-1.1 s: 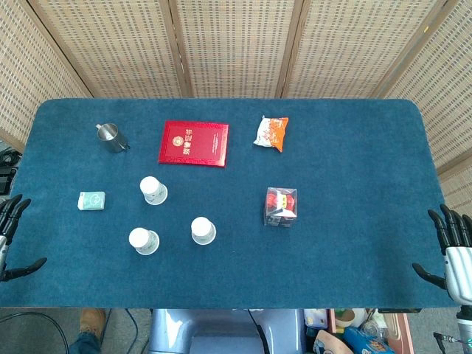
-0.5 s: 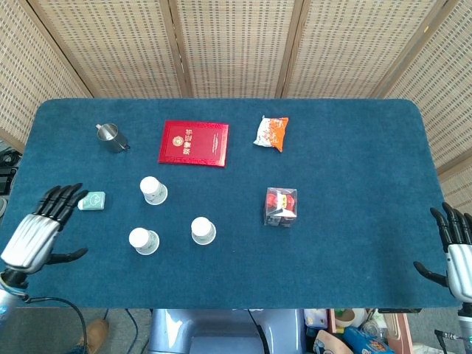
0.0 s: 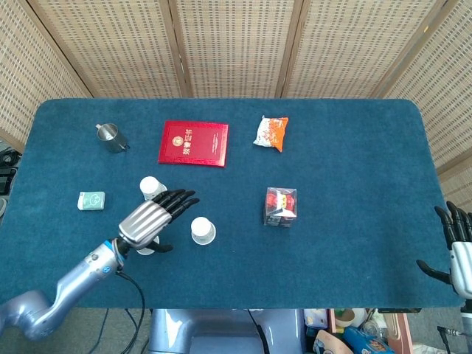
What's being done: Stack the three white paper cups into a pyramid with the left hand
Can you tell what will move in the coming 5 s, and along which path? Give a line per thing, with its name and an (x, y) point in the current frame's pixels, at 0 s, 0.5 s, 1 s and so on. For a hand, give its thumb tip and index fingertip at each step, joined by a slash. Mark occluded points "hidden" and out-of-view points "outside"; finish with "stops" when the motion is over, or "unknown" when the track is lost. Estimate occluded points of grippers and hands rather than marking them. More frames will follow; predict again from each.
white paper cup: (203, 231) (203, 231) (202, 231) (195, 234) (177, 239) (168, 241) stops
left robot hand: (173, 248)/(199, 200) (193, 242)/(218, 206) (197, 241)/(211, 216) (192, 243)/(200, 221) (173, 249)/(180, 227) (164, 251)/(175, 225) (160, 246)/(182, 200) (156, 220)/(171, 170) (150, 209)/(160, 161) (153, 201)/(159, 170) (156, 198)/(156, 177)

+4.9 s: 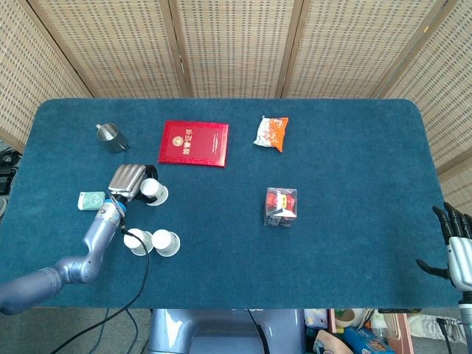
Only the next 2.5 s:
white paper cup: (154, 192) (156, 185) (138, 225) (141, 235) stops
left robot hand: (156, 199)/(156, 178) (156, 194)/(157, 173) (134, 237)/(141, 214) (138, 247)/(145, 224) (139, 247)/(148, 225) (138, 245)/(155, 200)

